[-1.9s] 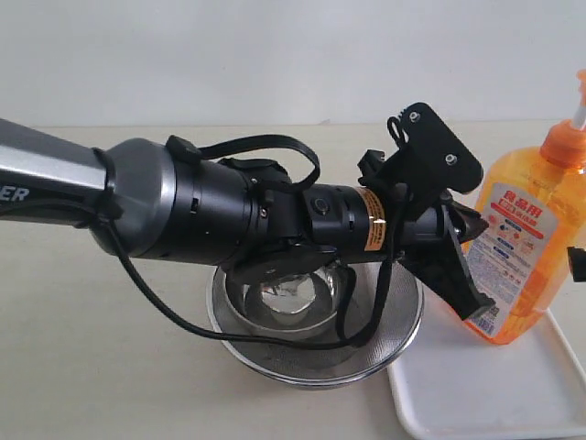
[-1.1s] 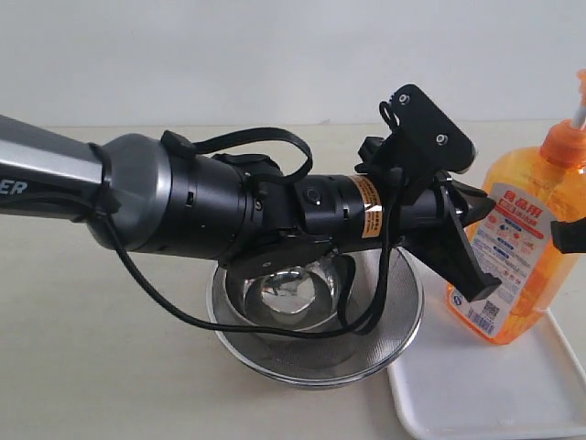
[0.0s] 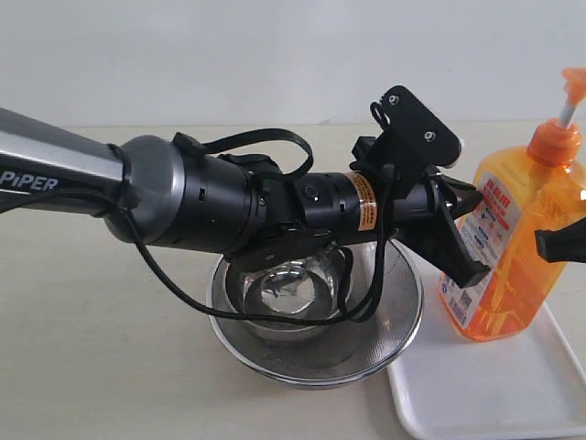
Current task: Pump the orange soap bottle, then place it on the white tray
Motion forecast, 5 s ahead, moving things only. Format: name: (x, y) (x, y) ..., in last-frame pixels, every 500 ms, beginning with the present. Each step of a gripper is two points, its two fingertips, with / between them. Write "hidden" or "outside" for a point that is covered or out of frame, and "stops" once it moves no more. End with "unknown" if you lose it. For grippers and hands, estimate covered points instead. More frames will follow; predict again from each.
robot's left gripper: (476, 198)/(479, 202) (469, 195)/(473, 199) (432, 150)/(436, 154) (398, 151)/(401, 155) stops

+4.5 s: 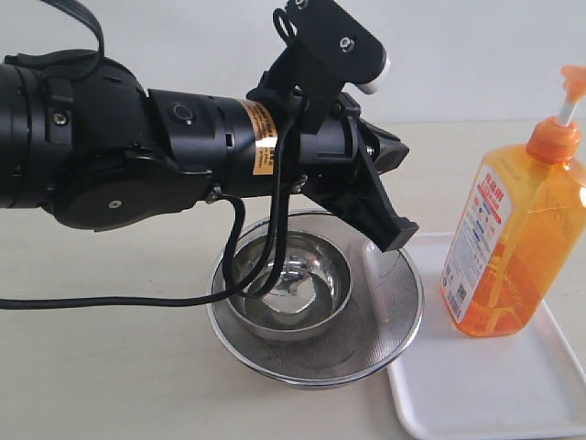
robot's left gripper: (398, 151)/(401, 155) (398, 151)/(401, 155) (398, 151)/(401, 156) (343, 47)/(348, 52) outside outside outside outside outside outside outside

